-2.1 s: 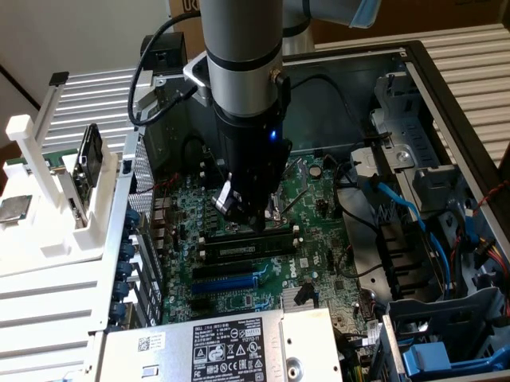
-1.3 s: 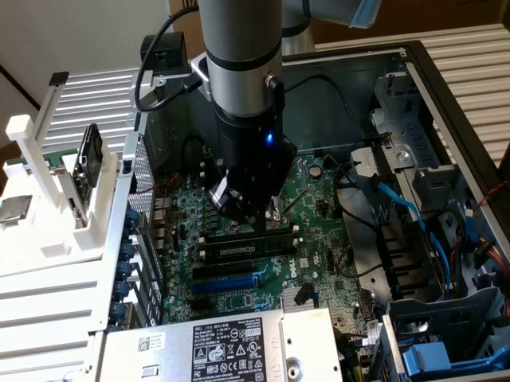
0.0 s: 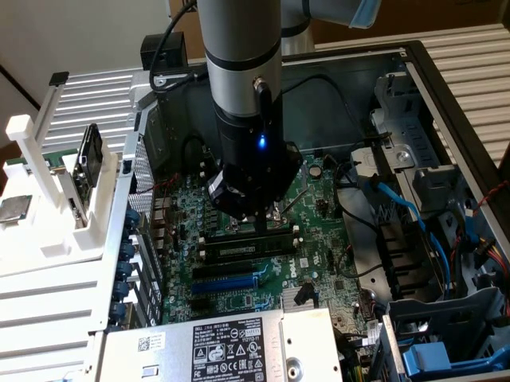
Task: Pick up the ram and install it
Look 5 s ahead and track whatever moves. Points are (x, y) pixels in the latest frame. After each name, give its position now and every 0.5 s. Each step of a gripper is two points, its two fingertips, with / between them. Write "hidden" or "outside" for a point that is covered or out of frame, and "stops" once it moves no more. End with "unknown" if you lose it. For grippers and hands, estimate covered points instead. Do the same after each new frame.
black robot gripper: (260, 235)/(263, 233) (260, 235)/(264, 234) (260, 235)/(264, 234) (259, 235)/(263, 234) (256, 235)/(260, 235) (250, 236)/(254, 235) (244, 237)/(248, 236) (240, 237)/(244, 236) (234, 238)/(238, 237) (231, 238)/(235, 238) (230, 239)/(234, 239)

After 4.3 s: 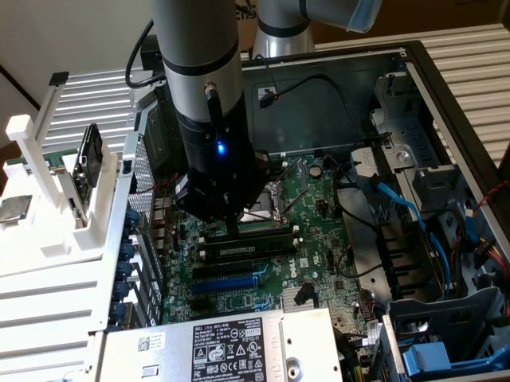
black robot gripper: (231, 238)/(235, 237) (231, 239)/(235, 238) (230, 240)/(234, 239) (230, 241)/(234, 240) (230, 242)/(234, 241) (230, 243)/(234, 242) (230, 243)/(234, 242) (230, 241)/(234, 240) (233, 239)/(237, 238) (237, 237)/(241, 236) (241, 235)/(245, 234)

